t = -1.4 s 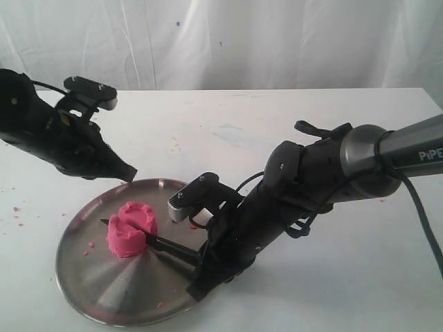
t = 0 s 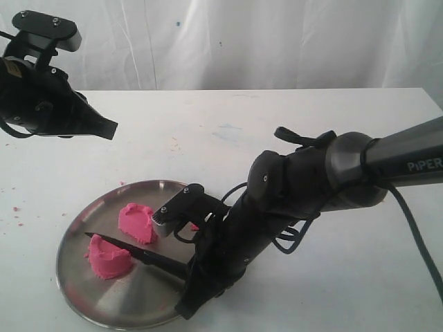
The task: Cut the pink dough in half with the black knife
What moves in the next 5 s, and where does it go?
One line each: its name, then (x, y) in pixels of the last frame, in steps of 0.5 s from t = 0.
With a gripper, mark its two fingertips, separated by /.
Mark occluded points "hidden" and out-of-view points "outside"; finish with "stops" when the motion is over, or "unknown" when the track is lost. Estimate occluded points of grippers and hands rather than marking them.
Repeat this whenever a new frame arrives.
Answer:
black knife: (152, 259) (165, 245) (177, 233) (182, 226) (194, 209) (205, 192) (208, 201) (209, 216) (210, 231) stops
pink dough half: (109, 258) (114, 258) (122, 257) stops
pink dough half: (138, 223) (145, 218) (157, 210) stops
round metal plate: (142, 255) (147, 253) (154, 251) stops
robot's left gripper: (96, 125)/(99, 125) (96, 125)/(99, 125) (96, 125)/(99, 126) (96, 125)/(99, 126) (96, 126)/(99, 126) (96, 127)/(99, 127) (96, 127)/(98, 128) (96, 127)/(98, 128) (96, 127)/(98, 128) (95, 128)/(98, 129) (83, 158)/(85, 159)
robot's right gripper: (193, 297)/(201, 286) (205, 283)/(213, 273) (216, 273)/(225, 264) (217, 273)/(225, 263) (216, 272)/(224, 263) (233, 215)/(243, 208) (234, 249)/(244, 243) (234, 255)/(244, 249) (224, 264)/(244, 248) (229, 210)/(253, 190) (358, 155)/(358, 155)

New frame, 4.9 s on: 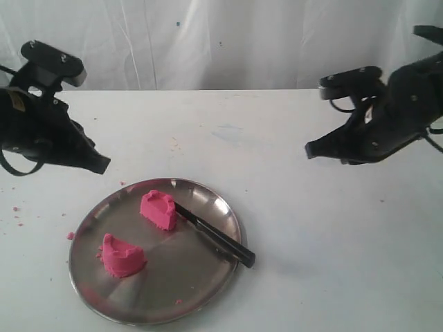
robot's left gripper: (89, 148)/(91, 148) outside outside outside outside outside outside outside outside stops
robot's right gripper: (339, 162)/(341, 161) (434, 34)/(434, 34) outside outside outside outside outside outside outside outside outside

